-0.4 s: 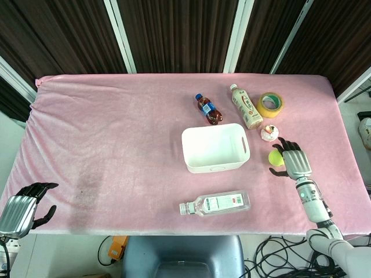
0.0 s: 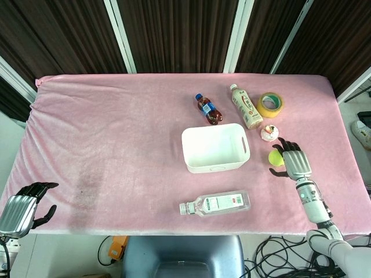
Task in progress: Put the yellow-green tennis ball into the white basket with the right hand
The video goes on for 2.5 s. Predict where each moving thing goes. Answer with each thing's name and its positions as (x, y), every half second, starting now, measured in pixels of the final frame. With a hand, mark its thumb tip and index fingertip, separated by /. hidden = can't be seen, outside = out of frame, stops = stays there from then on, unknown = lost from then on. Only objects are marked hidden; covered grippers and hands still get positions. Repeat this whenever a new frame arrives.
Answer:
yellow-green tennis ball: (277, 158) (278, 157) (272, 153) (243, 148) (216, 155) (199, 161)
right robot hand: (270, 169)/(272, 145) (271, 165)/(274, 147) (264, 159)/(267, 144) (235, 153)/(237, 137) (222, 155)/(217, 131) (261, 187)/(267, 153)

